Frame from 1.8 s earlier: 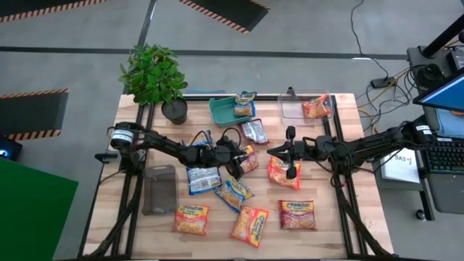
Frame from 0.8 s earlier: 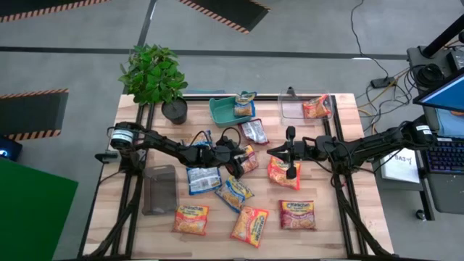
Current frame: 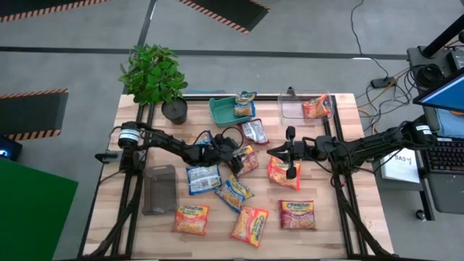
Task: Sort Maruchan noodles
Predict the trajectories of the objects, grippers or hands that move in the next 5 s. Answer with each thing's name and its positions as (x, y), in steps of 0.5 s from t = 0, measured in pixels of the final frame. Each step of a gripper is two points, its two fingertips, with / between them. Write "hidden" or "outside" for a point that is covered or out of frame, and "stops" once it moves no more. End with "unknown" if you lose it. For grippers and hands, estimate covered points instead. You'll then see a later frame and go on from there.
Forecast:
maroon noodle packet: (243, 161) (244, 161) (245, 162) (242, 163) (228, 168) (184, 179) (162, 187) (164, 188) (170, 189) (172, 190) (168, 188)
dark grey plastic container: (160, 190) (160, 190) (160, 190) (160, 190) (160, 190) (160, 190) (160, 190) (160, 190) (164, 189) (170, 187) (170, 187)
robot's left gripper: (237, 145)/(244, 154) (237, 148)/(243, 156) (241, 153)/(244, 158) (243, 155)/(243, 156) (228, 165)/(228, 165) (177, 161)/(178, 161) (154, 176)/(155, 177) (165, 178)/(166, 178) (174, 181)/(177, 184) (179, 183)/(185, 188) (203, 176)/(207, 182)

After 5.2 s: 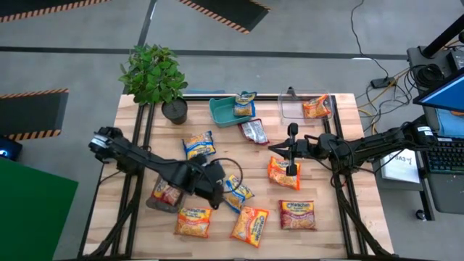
blue noodle packet: (199, 146) (199, 146) (199, 146) (199, 147) (213, 150) (236, 154) (236, 154) (236, 154) (234, 154) (230, 153) (229, 126)
robot's left gripper: (217, 174)/(220, 180) (212, 148)/(216, 152) (208, 145)/(217, 150) (207, 147)/(212, 150) (223, 150)/(223, 150) (235, 152)/(235, 152) (236, 152)/(236, 152) (236, 152)/(236, 152) (236, 153)/(236, 153) (230, 150)/(231, 153) (213, 137)/(216, 145)
robot's right gripper: (268, 148)/(268, 148) (268, 146)/(268, 146) (267, 148)/(267, 148) (267, 148)/(267, 148) (267, 149)/(267, 149) (267, 153)/(267, 151) (258, 160)/(258, 149) (244, 160)/(243, 149) (236, 158)/(236, 154) (233, 157)/(233, 157) (234, 128)/(234, 128)

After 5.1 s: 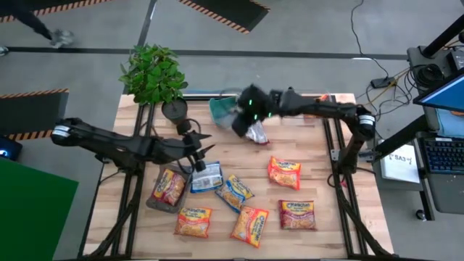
blue noodle packet: (229, 119) (236, 102) (237, 104) (236, 106) stops
orange noodle packet: (284, 173) (284, 173) (284, 173) (284, 173) (284, 173) (284, 173) (284, 173) (279, 173) (264, 173) stops
robot's left gripper: (211, 136)/(214, 144) (208, 133)/(211, 141) (208, 133)/(211, 141) (208, 133)/(211, 141) (207, 134)/(210, 142) (207, 136)/(210, 144) (207, 136)/(210, 144) (207, 136)/(210, 144) (213, 142)/(216, 150) (238, 158)/(239, 164) (251, 171)/(251, 173)
robot's right gripper: (236, 119)/(236, 119) (242, 97)/(242, 97) (237, 105)/(238, 105) (237, 106)/(240, 105) (244, 96)/(249, 95) (256, 128)/(260, 124) (278, 169)/(279, 164) (281, 176)/(282, 173) (263, 163)/(264, 162) (280, 167)/(281, 166) (286, 172)/(289, 170)

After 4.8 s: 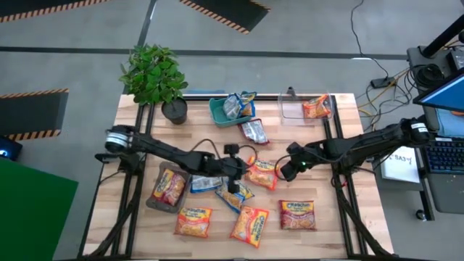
orange noodle packet: (262, 173) (263, 173) (262, 172) (260, 171) (258, 168) (259, 163) (267, 145) (286, 120) (307, 108) stops
robot's left gripper: (249, 167)/(249, 170) (249, 172)/(249, 174) (248, 172)/(248, 174) (248, 171)/(248, 172) (247, 170)/(247, 172) (246, 166)/(246, 167) (238, 155)/(238, 157) (217, 148)/(218, 150) (211, 144)/(212, 146) stops
robot's right gripper: (285, 170)/(285, 170) (282, 175)/(288, 172) (273, 176)/(281, 172) (262, 176)/(269, 171) (258, 170)/(261, 167) (260, 164)/(260, 163) (266, 150)/(266, 149) (283, 118)/(284, 118) (304, 96)/(304, 96) (311, 105)/(311, 105) (310, 103)/(312, 102)

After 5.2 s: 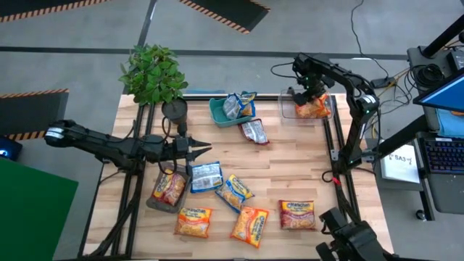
blue noodle packet: (207, 177) (207, 177) (207, 177) (207, 177) (207, 177) (207, 177) (207, 177) (209, 177) (220, 173) (230, 170) (239, 171)
robot's left gripper: (211, 145)/(212, 147) (211, 143)/(211, 145) (212, 144)/(213, 146) (222, 157)/(223, 158) (218, 171)/(219, 172) (215, 174)/(216, 178) (208, 174)/(211, 182) (212, 176)/(213, 179) (222, 172)/(222, 172) (244, 171)/(244, 171) (246, 169)/(246, 169)
robot's right gripper: (313, 102)/(317, 99) (312, 93)/(318, 91) (286, 111)/(290, 107) (270, 155)/(270, 149) (275, 152)/(275, 144) (276, 152)/(276, 145) (277, 152)/(276, 146) (277, 152)/(276, 145) (276, 152)/(276, 145) (272, 160)/(271, 152) (262, 174)/(259, 161)

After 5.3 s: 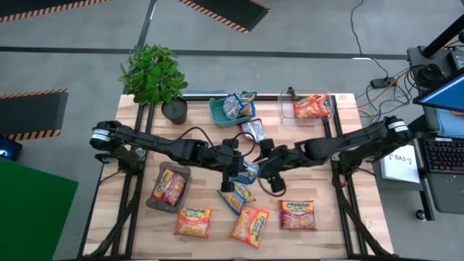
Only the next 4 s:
blue noodle packet: (244, 172) (244, 172) (239, 163) (240, 106) (234, 106) (229, 106) (224, 107) stops
robot's left gripper: (247, 169)/(247, 169) (247, 169)/(247, 169) (235, 152)/(234, 160) (217, 135)/(220, 143) (200, 129)/(204, 136) stops
robot's right gripper: (256, 175)/(253, 163) (251, 172)/(251, 168) (251, 161)/(251, 160) (247, 119)/(248, 118) (231, 105)/(232, 105) (223, 109)/(224, 109) (222, 106)/(225, 105) (218, 104)/(225, 102) (220, 101)/(227, 99)

